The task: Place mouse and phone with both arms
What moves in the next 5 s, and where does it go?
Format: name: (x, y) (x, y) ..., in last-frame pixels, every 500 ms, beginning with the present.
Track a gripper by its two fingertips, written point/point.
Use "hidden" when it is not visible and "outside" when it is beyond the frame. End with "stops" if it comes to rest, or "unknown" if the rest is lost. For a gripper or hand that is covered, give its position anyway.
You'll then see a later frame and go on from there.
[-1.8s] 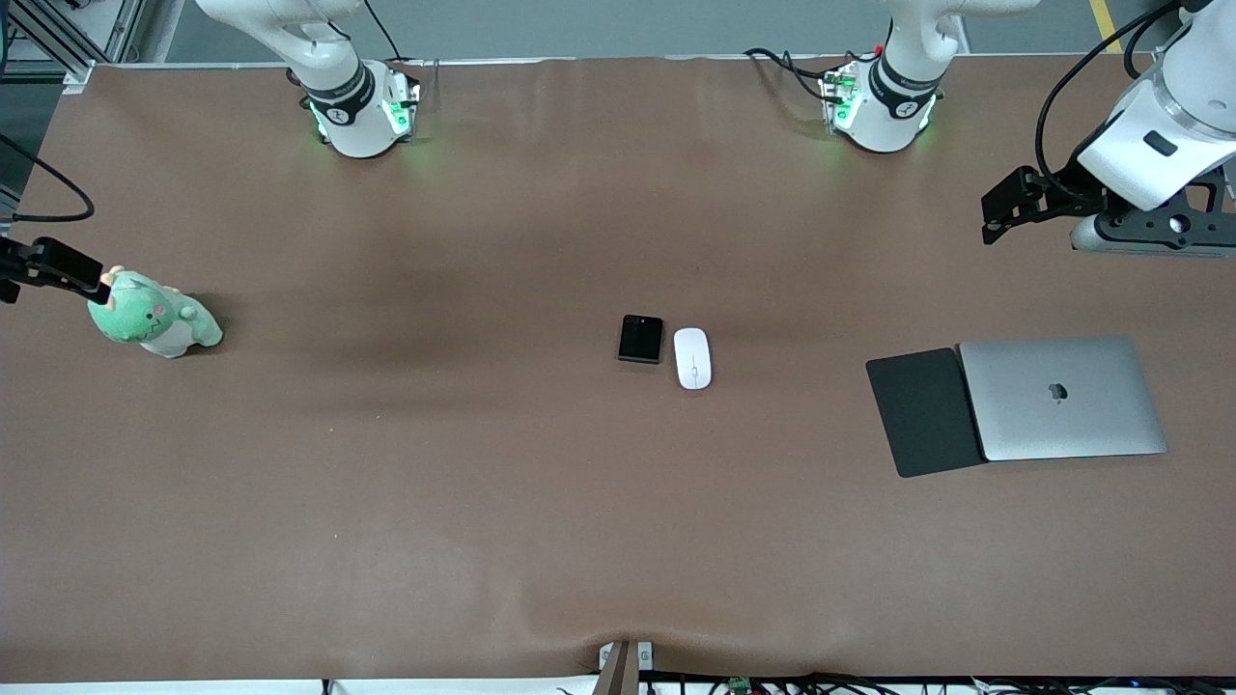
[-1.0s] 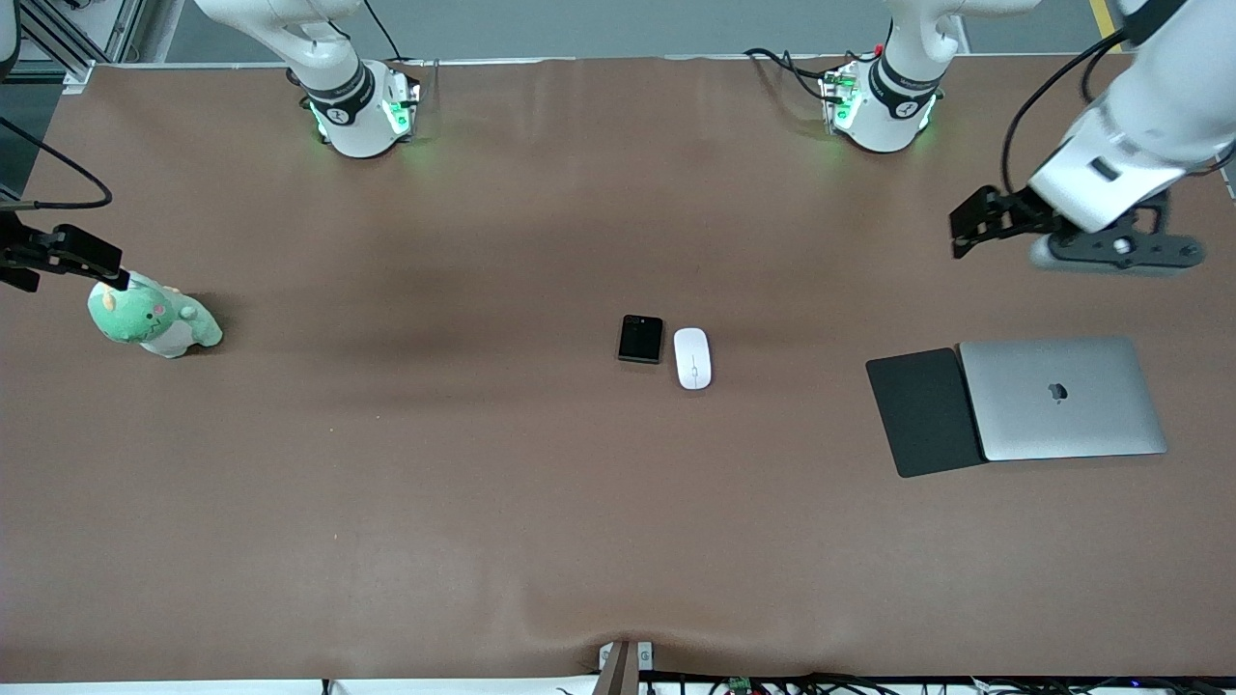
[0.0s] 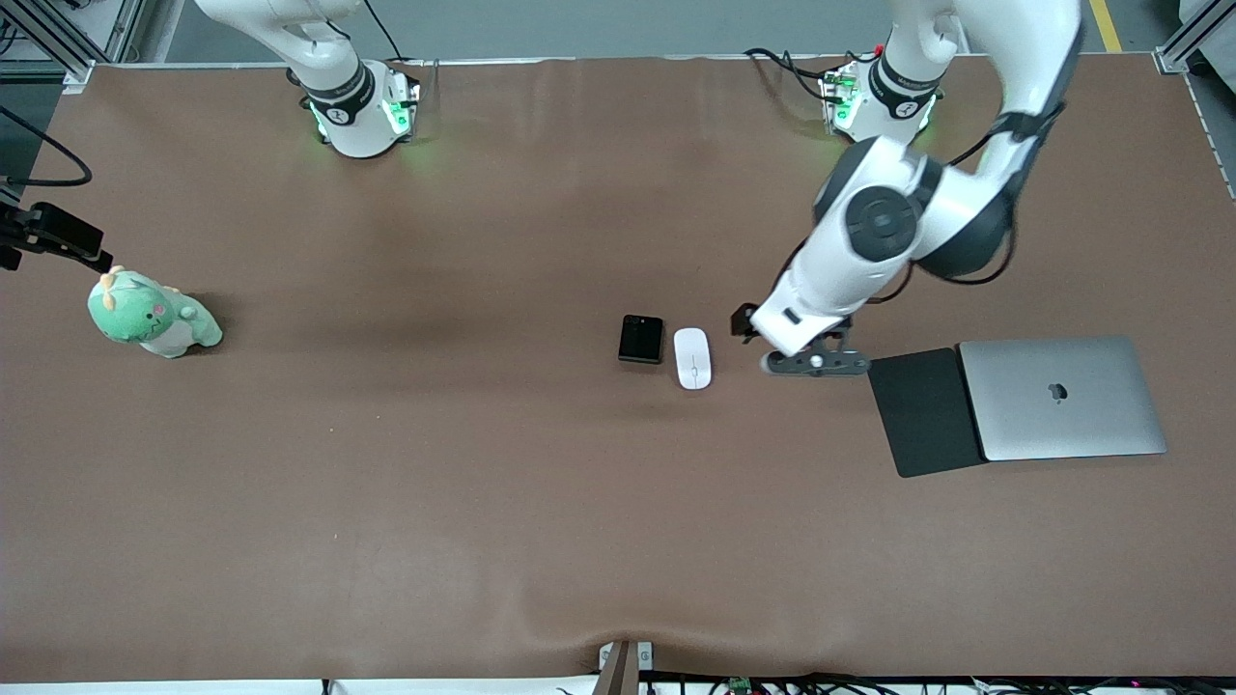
white computer mouse: (691, 357) (691, 357) (691, 357) hidden hidden hidden hidden hidden hidden (814, 379) (887, 387)
robot's left gripper: (748, 338)/(807, 339) (702, 351)/(755, 349) (676, 361)/(727, 356) (678, 369)/(728, 364) (673, 370)/(722, 364) (671, 368)/(720, 362) (676, 367)/(715, 362) (680, 367)/(711, 363) (704, 372)/(737, 366) (815, 398)/(850, 388) (893, 407)/(929, 399)
robot's right gripper: (22, 263)/(107, 266) (23, 263)/(107, 266) (21, 265)/(106, 269) (74, 281)/(153, 283) (184, 308)/(260, 303) (241, 339)/(310, 331) (337, 365)/(401, 358) (416, 374)/(476, 370) (468, 368)/(526, 365) (554, 347)/(607, 345) (590, 341)/(639, 340)

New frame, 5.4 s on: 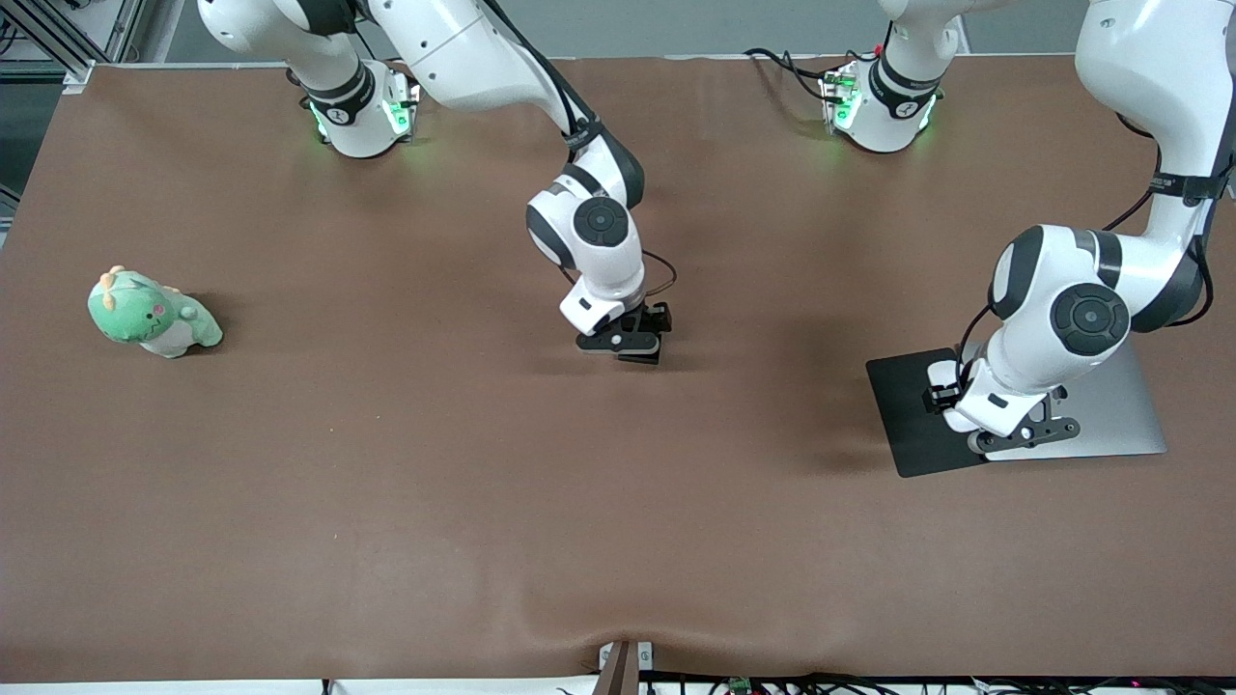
white computer mouse: (948, 394) (939, 401) (932, 406) stops
black folded phone: (641, 338) (641, 338) (641, 338) (635, 341) (627, 345) (577, 359) (438, 383) (330, 384) (288, 363) (257, 346) (252, 337)
robot's left gripper: (937, 408)/(974, 401) (922, 416)/(957, 410) (920, 421)/(953, 415) (917, 420)/(949, 414) (913, 420)/(948, 414) (917, 423)/(968, 416) (921, 398)/(981, 396) (886, 346)/(952, 346) (917, 308)/(993, 307) (955, 288)/(1038, 288) (989, 262)/(1073, 267)
robot's right gripper: (604, 337)/(653, 337) (612, 335)/(660, 334) (617, 338)/(665, 338) (619, 340)/(667, 341) (617, 344)/(657, 345) (551, 360)/(595, 369) (400, 381)/(449, 390) (290, 382)/(338, 386) (251, 367)/(294, 365) (239, 349)/(280, 343) (230, 340)/(270, 335)

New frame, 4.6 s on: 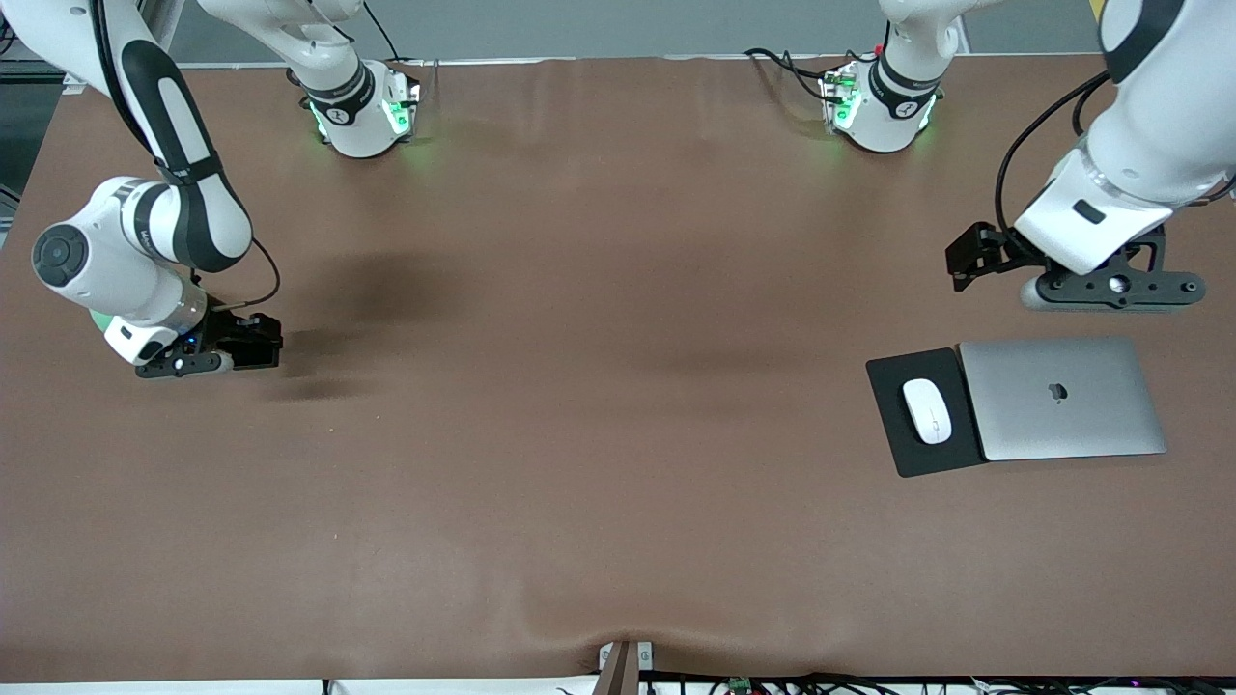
robot's left gripper: (958, 286)/(1041, 287) (986, 258)/(1070, 263) (986, 241)/(1070, 246) (971, 231)/(1054, 239) (972, 227)/(1054, 234) (975, 231)/(1058, 237) (979, 244)/(1062, 251) (980, 249)/(1063, 256) (991, 248)/(1075, 254) (1002, 246)/(1086, 251) (1004, 246)/(1087, 250)
robot's right gripper: (236, 348)/(277, 343) (232, 339)/(272, 334) (242, 335)/(281, 330) (240, 334)/(279, 330) (245, 333)/(284, 329) (245, 335)/(291, 330) (222, 338)/(272, 336) (142, 331)/(200, 330) (57, 308)/(126, 310) (93, 297)/(169, 298) (67, 276)/(147, 278)

